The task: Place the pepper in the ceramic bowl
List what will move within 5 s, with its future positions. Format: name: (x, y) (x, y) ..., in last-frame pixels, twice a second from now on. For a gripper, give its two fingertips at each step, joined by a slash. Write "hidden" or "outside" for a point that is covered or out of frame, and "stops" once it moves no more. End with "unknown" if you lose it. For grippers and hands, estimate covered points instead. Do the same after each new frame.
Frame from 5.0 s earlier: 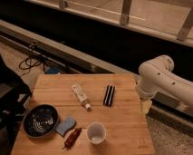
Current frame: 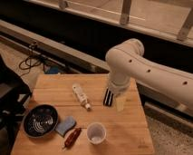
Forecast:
robot's right gripper: (116, 112)/(105, 90) (109, 114)/(97, 92) (103, 116)/(89, 94) (97, 118)/(84, 96) (87, 120)/(77, 103) (84, 122)/(72, 102) (79, 121)/(69, 104) (75, 122)/(62, 102) (68, 121)/(57, 101) (65, 121)/(53, 102) (70, 132)/(56, 115)

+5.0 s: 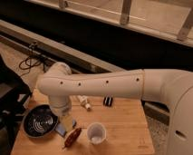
robot's right gripper: (70, 132)/(56, 115) (72, 148)/(59, 130) (71, 144)/(58, 127) (69, 145)/(57, 127) (68, 145)/(56, 127) (69, 144)/(56, 127) (73, 142)/(59, 126) (77, 143)/(64, 127) (77, 143)/(63, 128) (76, 144)/(63, 129) (80, 145)/(68, 129)

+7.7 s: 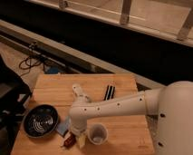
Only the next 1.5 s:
dark red pepper: (73, 139) (72, 138) (72, 137) (68, 128)
robot's right gripper: (80, 147)/(70, 132) (76, 143)/(73, 139) (74, 138)/(73, 137) (69, 126)/(68, 125)

